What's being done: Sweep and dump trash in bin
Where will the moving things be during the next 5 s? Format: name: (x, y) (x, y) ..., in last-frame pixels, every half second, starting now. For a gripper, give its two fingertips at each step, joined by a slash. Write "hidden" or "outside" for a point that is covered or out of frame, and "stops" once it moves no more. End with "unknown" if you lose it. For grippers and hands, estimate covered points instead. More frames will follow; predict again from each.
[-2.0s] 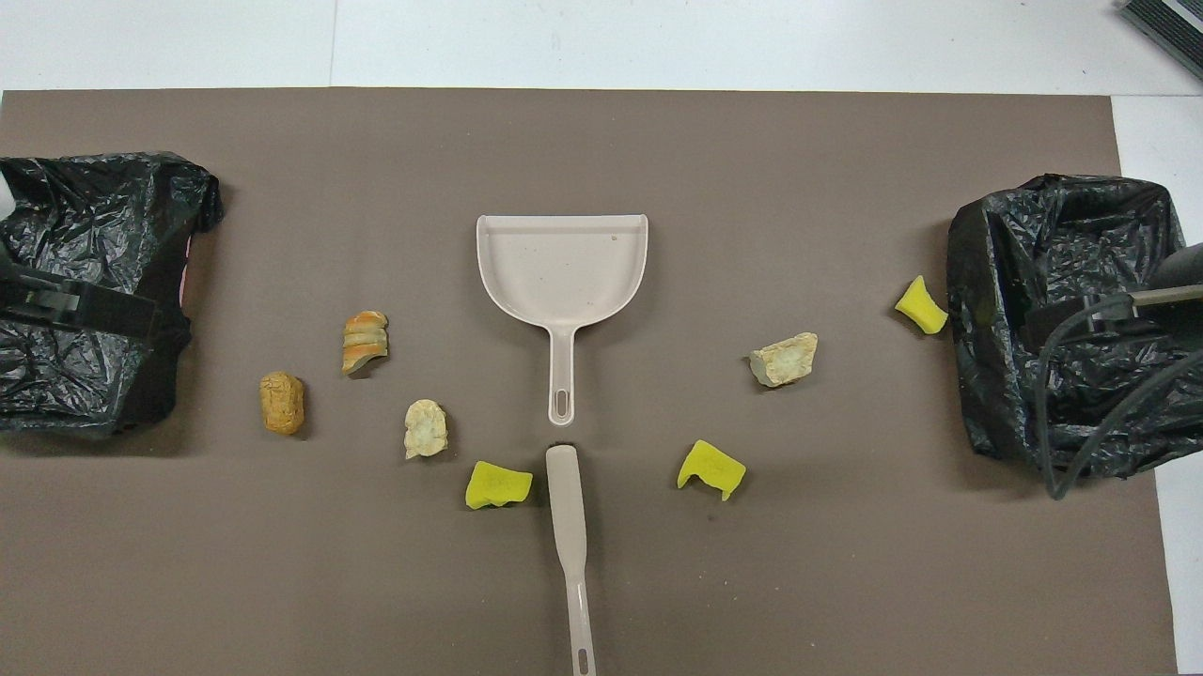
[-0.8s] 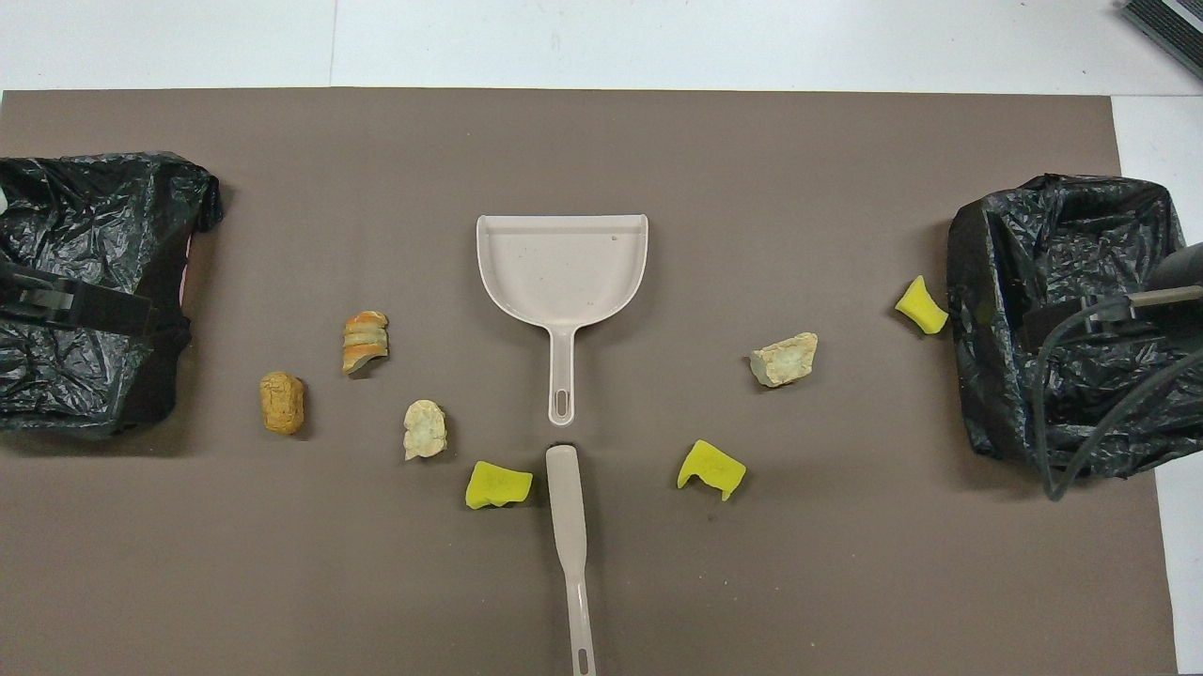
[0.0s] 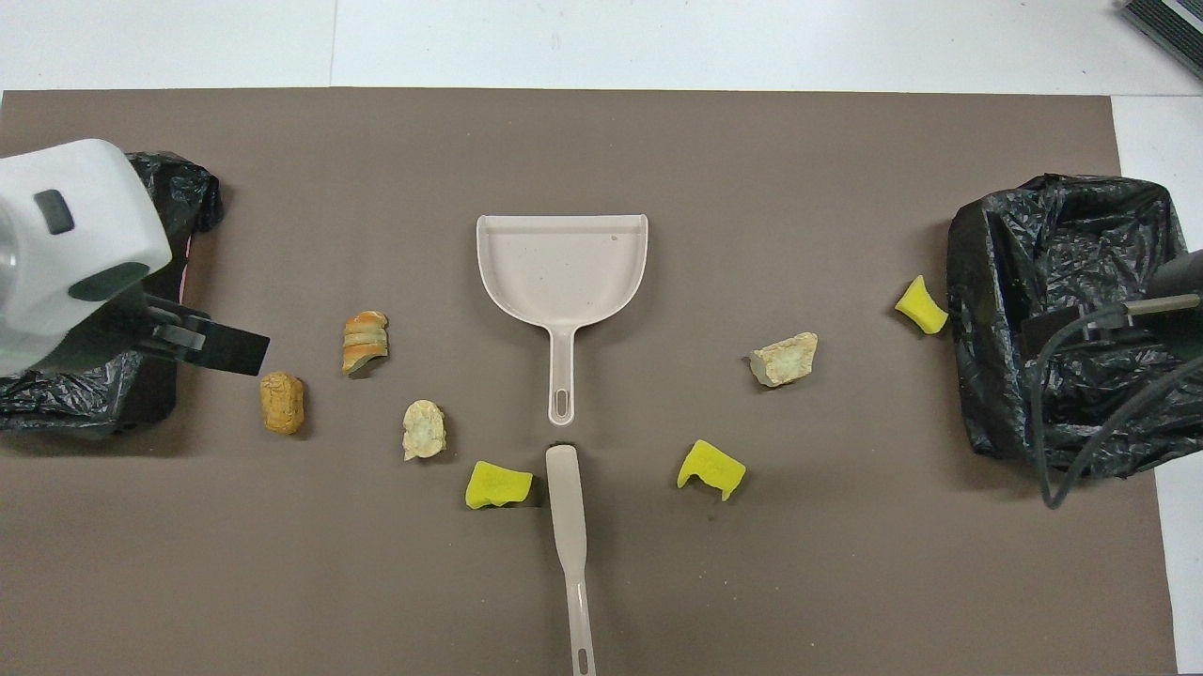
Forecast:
beige hand brush: (571, 556) (571, 556) (571, 556) (571, 556) (571, 556) (571, 556) (571, 556) (571, 556) (570, 556) (506, 550) (412, 515)
robot's left gripper: (287, 373)/(178, 344) (423, 475)/(321, 460) (544, 545)/(455, 538) (600, 590)/(522, 586) (612, 604)/(537, 603) (609, 604)/(545, 605) (602, 609)/(550, 611) (598, 615)/(560, 617) (579, 621)/(559, 622) (521, 616)/(500, 616) (424, 562)/(403, 564)
robot's right gripper: (1129, 337)/(1026, 345) (1125, 338)/(1022, 346) (1064, 341)/(966, 356) (937, 324)/(848, 336) (807, 328)/(724, 332) (750, 339)/(670, 339) (735, 346)/(657, 347) (715, 351)/(638, 351) (645, 362)/(573, 358) (623, 371)/(555, 369) (618, 371)/(551, 370)

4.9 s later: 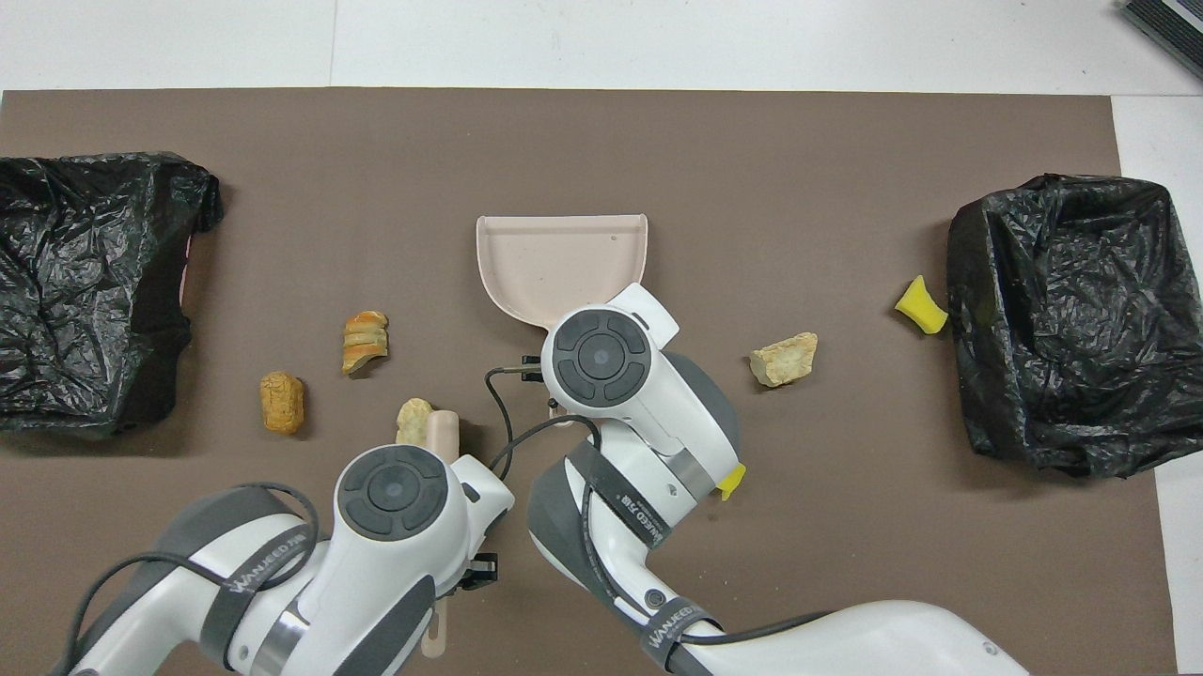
beige dustpan: (562, 293) (562, 293) (558, 295) (576, 300) (584, 330) (611, 376) (602, 395) (598, 399) (596, 400) (596, 400) (595, 411)
beige hand brush: (440, 531) (342, 474) (244, 439) (232, 436) (281, 427) (339, 435) (361, 440) (444, 461) (501, 477) (485, 510) (439, 551)
brown bread nugget: (282, 402) (282, 402) (282, 402) (282, 402) (321, 398) (381, 409) (401, 413) (483, 430) (544, 440) (560, 441) (560, 453)
striped croissant piece: (365, 342) (365, 342) (365, 342) (365, 342) (365, 342) (401, 343) (422, 347) (513, 363) (566, 370) (577, 370) (576, 383)
pale oval bread piece: (414, 426) (408, 415) (402, 415) (400, 415) (400, 415) (418, 415) (436, 418) (519, 435) (584, 430) (605, 422) (607, 430)
yellow sponge wedge: hidden (414, 477) (414, 477) (414, 477) (414, 477) (417, 479) (425, 481) (465, 490) hidden hidden (466, 488)
robot's left gripper: (448, 581)/(426, 582) (345, 525)/(321, 527) (253, 494)/(229, 498) (239, 489)/(217, 493) (297, 478)/(276, 478) (339, 486)/(319, 484) (346, 488)/(326, 486) (437, 507)/(418, 504) (524, 536)/(504, 532) (501, 558)/(480, 564) (474, 579)/(457, 594)
robot's right gripper: (618, 372)/(551, 370) (611, 373)/(554, 376) (598, 372)/(576, 379) (641, 365)/(621, 378) (678, 374)/(666, 395) (705, 372)/(703, 395) (693, 377)/(694, 400) stops

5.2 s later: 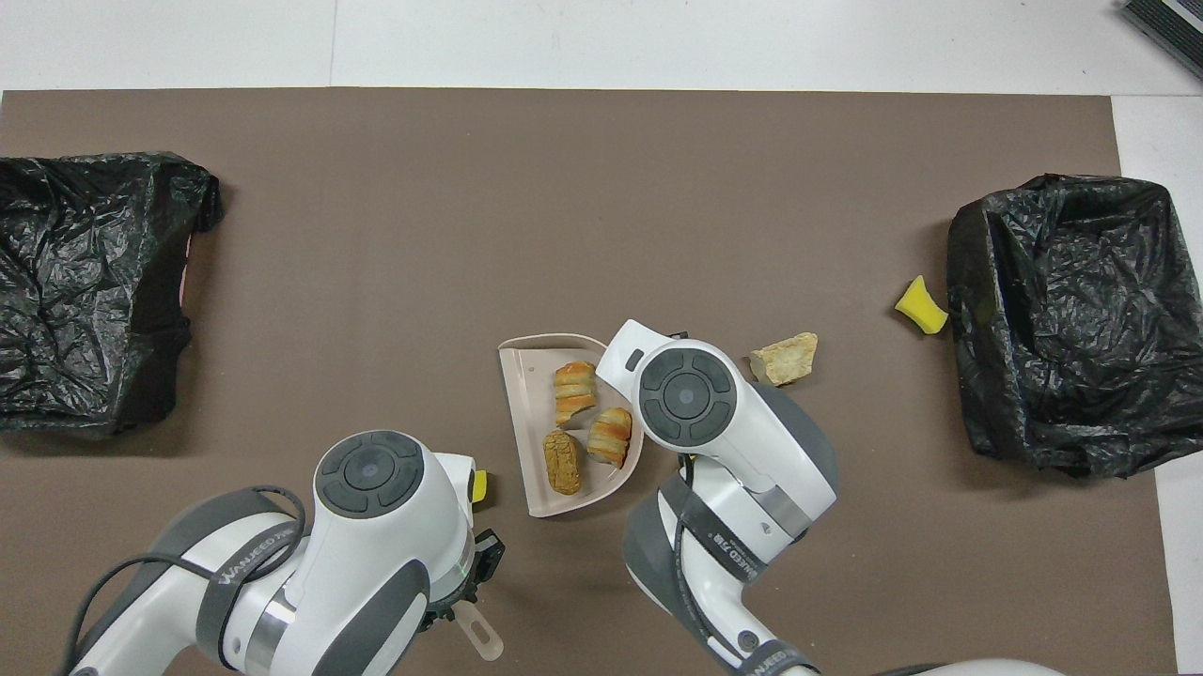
beige dustpan: (594, 419) (591, 422) (588, 426) (588, 426) (624, 394) (722, 346) (915, 304) (1090, 301) (1187, 308) (1185, 320) (1178, 314)
beige hand brush: (421, 567) (480, 518) (540, 469) (541, 471) (488, 514) (546, 595) (558, 608) stops
brown bread nugget: (562, 462) (568, 462) (573, 462) (573, 462) (600, 437) (697, 394) (876, 357) (1049, 354) (1143, 361) (1100, 387) (1064, 415)
striped croissant piece: (575, 392) (575, 394) (575, 396) (577, 396) (612, 366) (710, 317) (892, 278) (1069, 274) (1180, 283) (1145, 304) (1062, 308)
pale oval bread piece: (609, 436) (609, 440) (609, 445) (609, 445) (641, 417) (742, 373) (922, 341) (1095, 337) (1197, 343) (1154, 360) (1064, 366)
yellow sponge wedge: (466, 488) (500, 435) (535, 381) (536, 381) (575, 344) (671, 290) (854, 245) (1033, 239) (1149, 248) (1148, 270) (1123, 284)
robot's left gripper: (465, 598)/(447, 613) (532, 554)/(516, 567) (582, 508)/(565, 518) (547, 530)/(528, 538) (509, 576)/(488, 581) (562, 661)/(542, 664) outside outside (595, 665)/(536, 668) (561, 541)/(481, 536) (407, 419)/(312, 402)
robot's right gripper: (683, 381)/(689, 403) (683, 385)/(689, 408) (685, 386)/(690, 408) (688, 384)/(693, 406) (734, 358)/(738, 382) (840, 314)/(843, 340) (1050, 278)/(1052, 306) outside outside outside outside

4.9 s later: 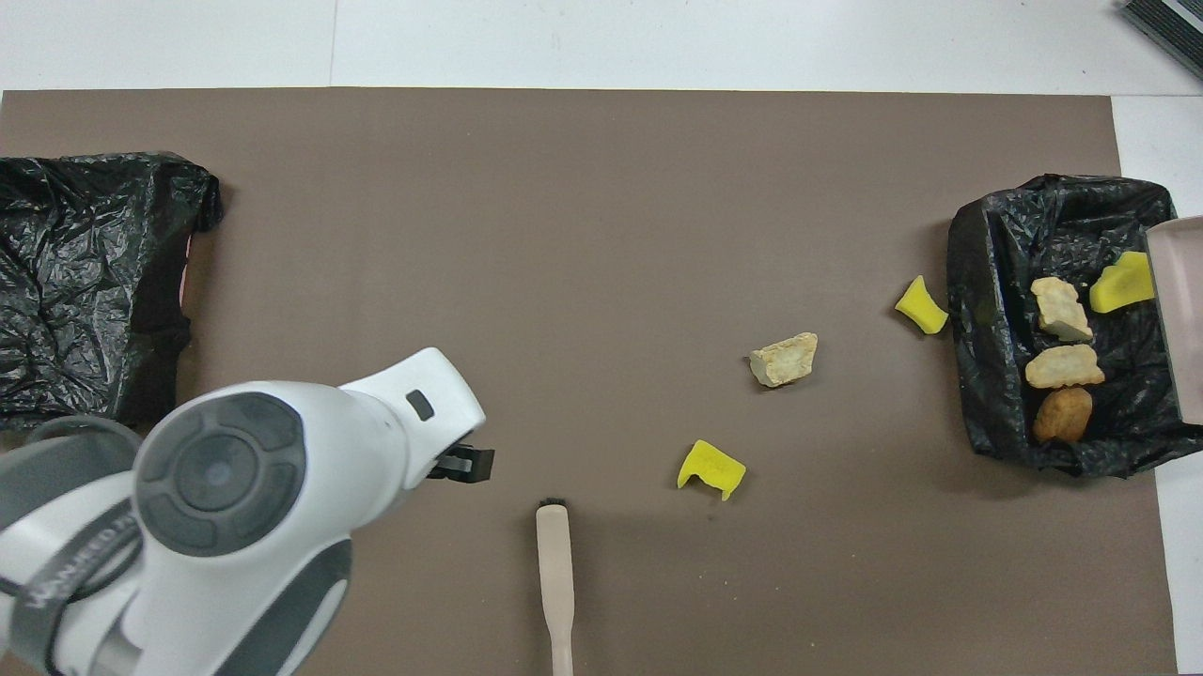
beige dustpan: (1182, 321) (1168, 297) (1105, 259) (978, 238) (831, 249) (719, 264) (600, 297) (581, 304) stops
robot's left gripper: (455, 448)/(365, 433) (253, 383)/(145, 362) (188, 354)/(72, 333) (170, 342)/(53, 324) (149, 339)/(32, 322) (140, 338)/(22, 321) (139, 339)/(22, 322) (141, 339)/(24, 322) (260, 335)/(151, 311) (493, 357)/(405, 343) (607, 373)/(532, 365)
robot's right gripper: outside outside outside (1074, 329)/(1050, 346) (874, 350)/(849, 357) (682, 379)/(657, 382) (597, 391)/(571, 392) (619, 382)/(548, 382) (597, 484)/(521, 485) (591, 586)/(515, 589) (603, 642)/(535, 640)

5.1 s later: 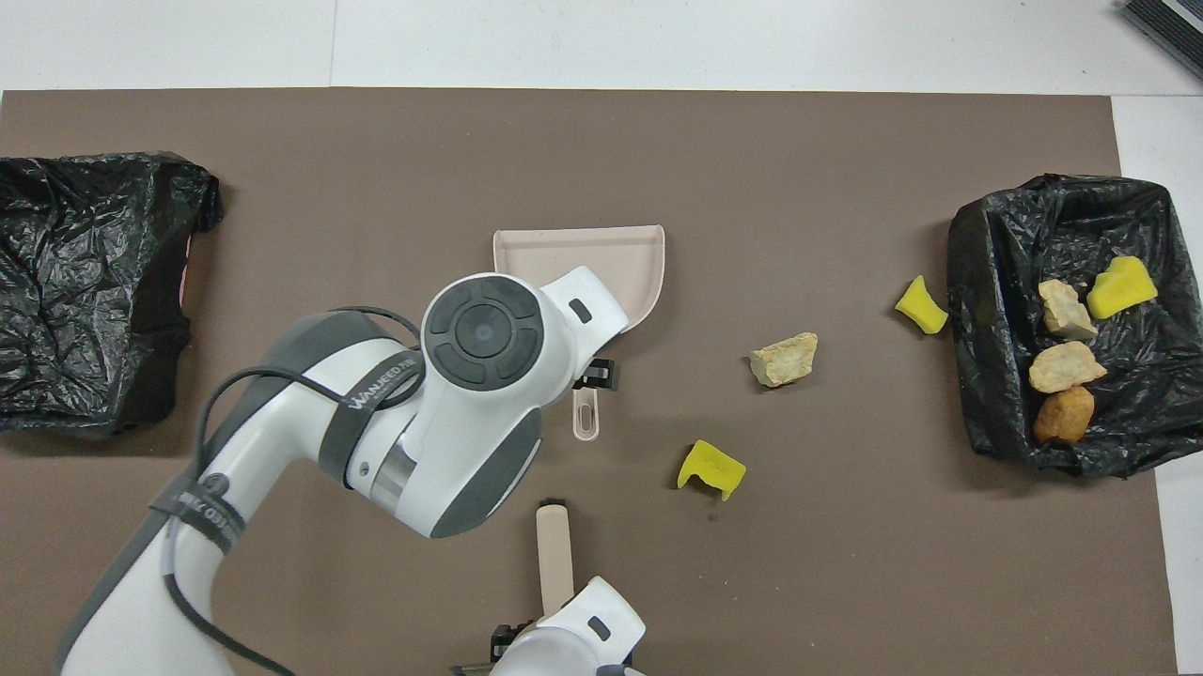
beige dustpan: (581, 304) (581, 304) (581, 304) (575, 295) (567, 311) (550, 356) (538, 405) (554, 461) (573, 488) (590, 503) (596, 509)
beige hand brush: (558, 608) (569, 608) (597, 590) (643, 556) (713, 497) (846, 402) (944, 352) (934, 356) (885, 364) (836, 371) (849, 350)
angular bread chunk: (784, 359) (784, 359) (784, 359) (784, 359) (784, 359) (784, 359) (784, 359) (784, 359) (756, 378) (724, 401) (720, 404)
small yellow sponge piece: (921, 306) (921, 306) (921, 306) (921, 306) (921, 306) (921, 306) (921, 306) hidden hidden (750, 344) (750, 345)
robot's left gripper: (612, 373)/(539, 366) (615, 371)/(547, 369) (598, 378)/(557, 377) (579, 359)/(557, 356) (515, 373)/(497, 358) (480, 407)/(470, 385) (464, 478)/(457, 454) (484, 529)/(473, 506) (507, 548)/(496, 525) (518, 561)/(508, 539) (525, 570)/(515, 547)
robot's right gripper: (599, 654)/(535, 652) (579, 667)/(558, 667) (601, 645)/(581, 642) (665, 590)/(644, 587) (741, 523)/(719, 521) (885, 427)/(863, 429) (978, 379)/(956, 383) (924, 391)/(904, 396) (812, 435)/(794, 444) (863, 412)/(844, 423) (869, 373)/(853, 386)

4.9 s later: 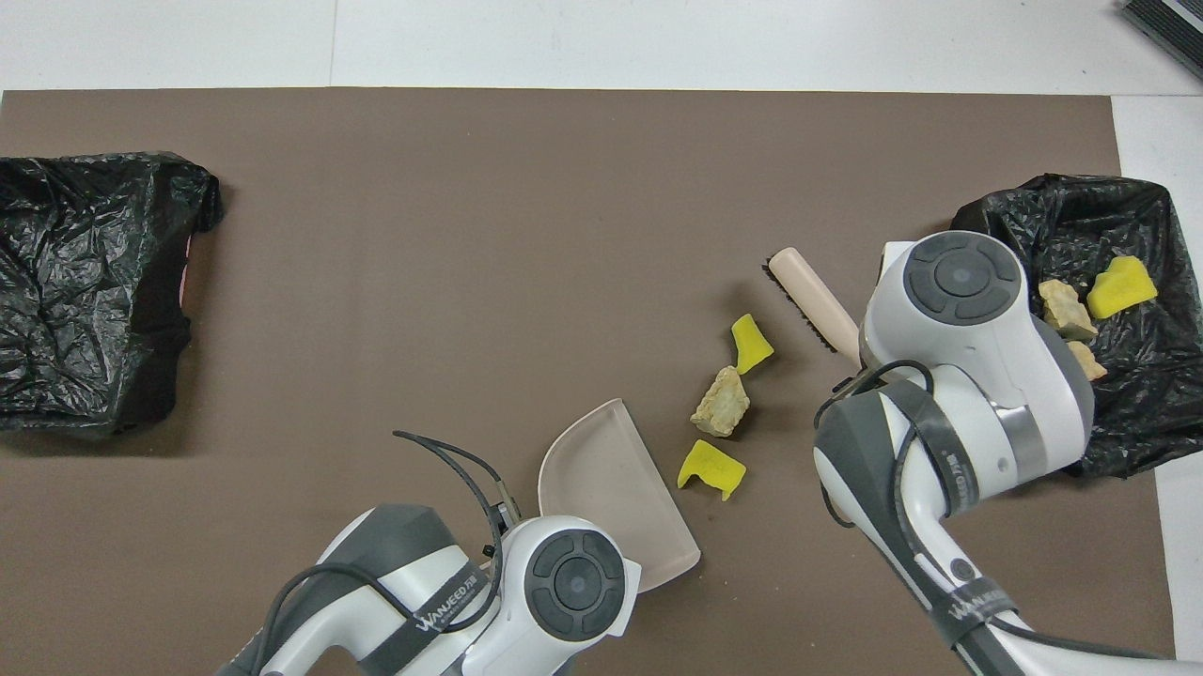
beige dustpan: (596, 509) (598, 513) (598, 516) (596, 515) (581, 488) (546, 462) (403, 377) (250, 298) (57, 243) (21, 249) hidden
beige hand brush: (853, 346) (822, 381) (759, 470) (706, 511) (769, 476) (773, 469) (707, 483) (642, 499) (587, 525) (579, 529) (579, 530)
notched yellow sponge piece: (710, 468) (710, 468) (689, 544) (649, 554) (621, 535) (587, 512) (451, 432) (298, 358) (71, 313) (15, 318) (56, 330)
angular bread chunk: (720, 404) (720, 404) (672, 497) (607, 521) (576, 497) (541, 474) (397, 401) (241, 330) (30, 269) hidden (64, 276)
small yellow sponge piece: (750, 344) (748, 353) (686, 444) (629, 489) (615, 472) (584, 448) (442, 363) (284, 286) (63, 240) (10, 246) (15, 239)
robot's left gripper: (525, 569)/(514, 546) (525, 571)/(515, 548) (526, 575)/(515, 552) (518, 566)/(509, 543) (498, 534)/(491, 510) (418, 462)/(412, 437) (214, 386)/(203, 361) (11, 344)/outside outside outside outside
robot's right gripper: (877, 370)/(861, 382) (842, 428)/(829, 441) (761, 522)/(746, 534) (714, 555)/(698, 565) (812, 503)/(794, 512) (802, 498)/(781, 504) (695, 530)/(673, 534) (603, 573)/(582, 574) (594, 567)/(574, 568) (613, 549)/(553, 552) (716, 488)/(631, 504)

